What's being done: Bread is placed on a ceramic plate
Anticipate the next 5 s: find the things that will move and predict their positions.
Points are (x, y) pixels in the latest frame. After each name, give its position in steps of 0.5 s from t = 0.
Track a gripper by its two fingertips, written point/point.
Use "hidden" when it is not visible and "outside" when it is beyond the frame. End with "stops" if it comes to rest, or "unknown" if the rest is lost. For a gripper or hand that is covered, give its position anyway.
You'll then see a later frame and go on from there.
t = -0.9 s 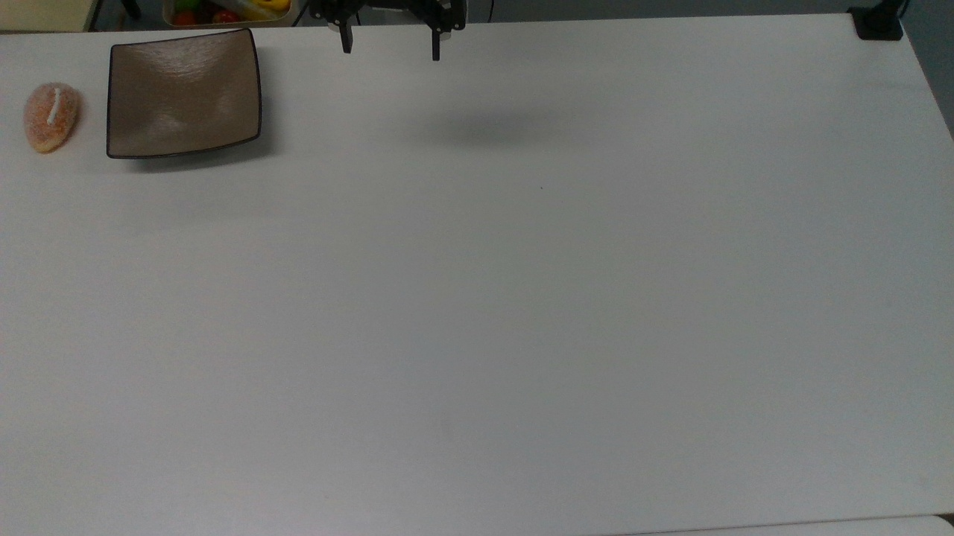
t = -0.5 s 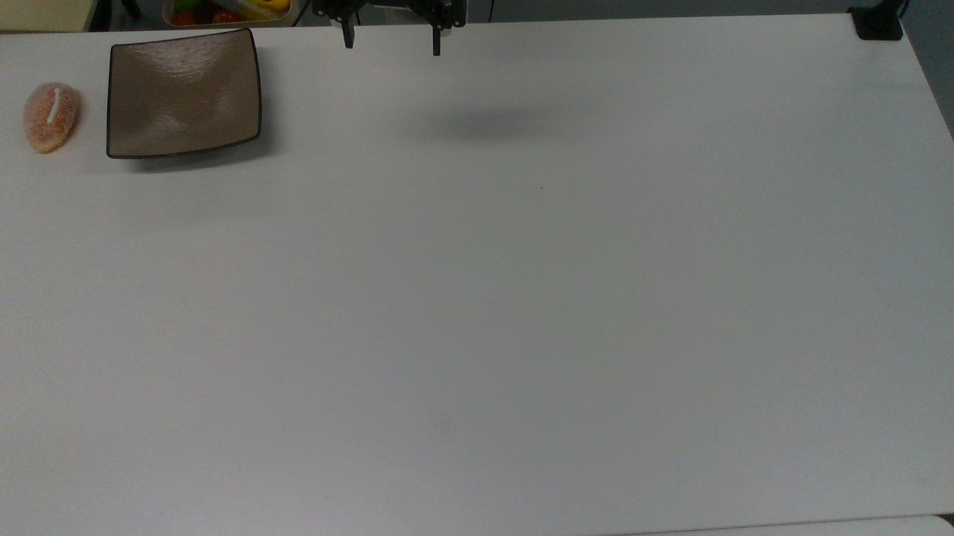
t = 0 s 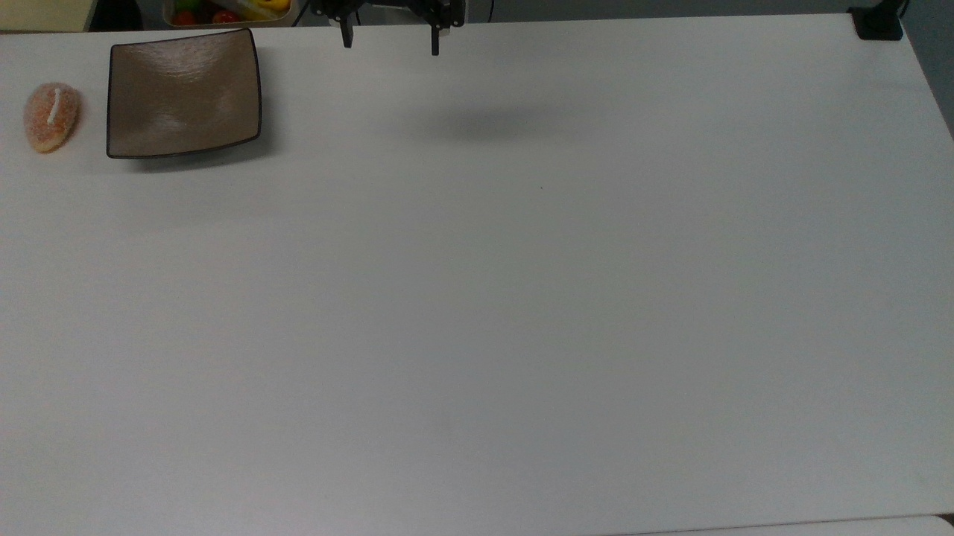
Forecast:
oval bread roll: (52, 118) (52, 118) (52, 118) (52, 118) (52, 118) (52, 118) (52, 118) (47, 118) (12, 108) (40, 93) (108, 86)
gripper: (349, 34)/(427, 39) (231, 28)/(311, 31) (92, 40)/(171, 49) (12, 61)/(87, 71) outside/(58, 86) outside/(59, 93) (11, 105)/(78, 113) (34, 113)/(65, 116) (6, 105)/(36, 111) (32, 89)/(62, 93) (110, 81)/(141, 80)

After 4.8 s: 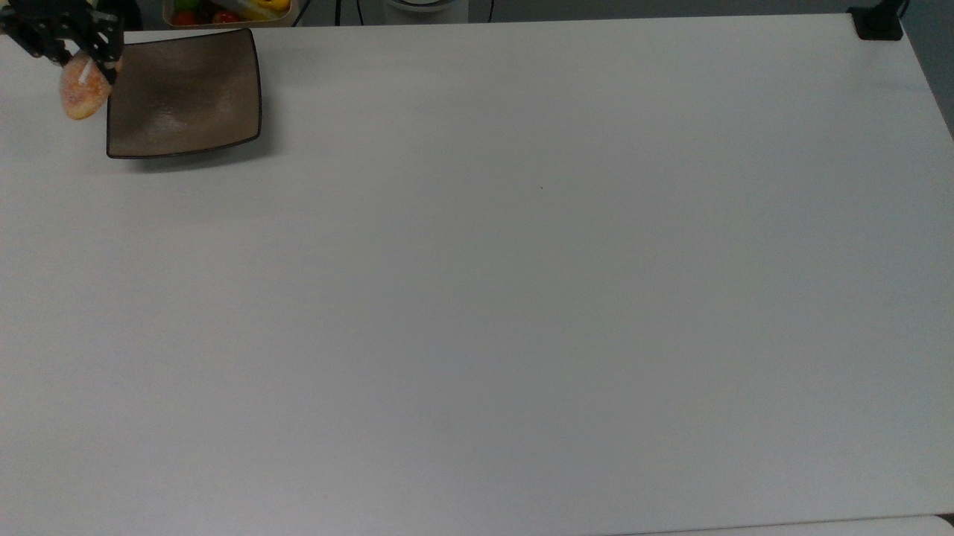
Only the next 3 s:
oval bread roll: (89, 83) (146, 92) (193, 98) stops
gripper: (79, 78)/(111, 79) (156, 86)/(187, 83) (144, 82)/(203, 77) (136, 59)/(198, 51) (217, 47)/(287, 46) (311, 34)/(388, 36) (351, 13)/(430, 18)

